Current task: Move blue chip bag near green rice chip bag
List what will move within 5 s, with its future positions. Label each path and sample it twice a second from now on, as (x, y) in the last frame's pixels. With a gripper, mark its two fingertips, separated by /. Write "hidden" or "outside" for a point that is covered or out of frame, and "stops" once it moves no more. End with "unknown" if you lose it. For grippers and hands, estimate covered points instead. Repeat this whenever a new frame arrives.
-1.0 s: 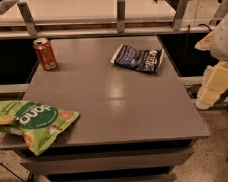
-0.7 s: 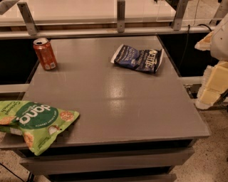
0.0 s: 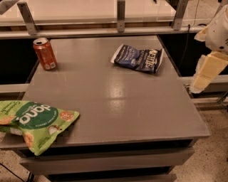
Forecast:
blue chip bag: (138, 59) (138, 59) (138, 59) (138, 59) (138, 59) (137, 59) (135, 60) (133, 60) (133, 59) (132, 55) (125, 49)
robot gripper: (195, 38)/(193, 91) (190, 31)/(184, 75) (180, 27)/(170, 67) (167, 28)/(155, 65) (157, 35)/(144, 67) (149, 41)/(137, 69) (143, 48)/(135, 68) (138, 55)/(134, 67) (136, 59)/(133, 64) (136, 53)/(134, 60) (131, 47)/(129, 54)

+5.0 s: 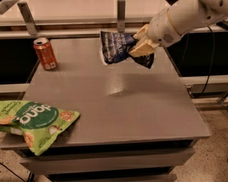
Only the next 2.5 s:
blue chip bag: (125, 49) (102, 55) (88, 61) (77, 67) (82, 90) (90, 111)
robot gripper: (131, 47)/(129, 54) (109, 50)/(109, 57) (96, 54)/(97, 62) (87, 59)/(89, 68) (80, 53)/(90, 77) (76, 45)/(94, 84)

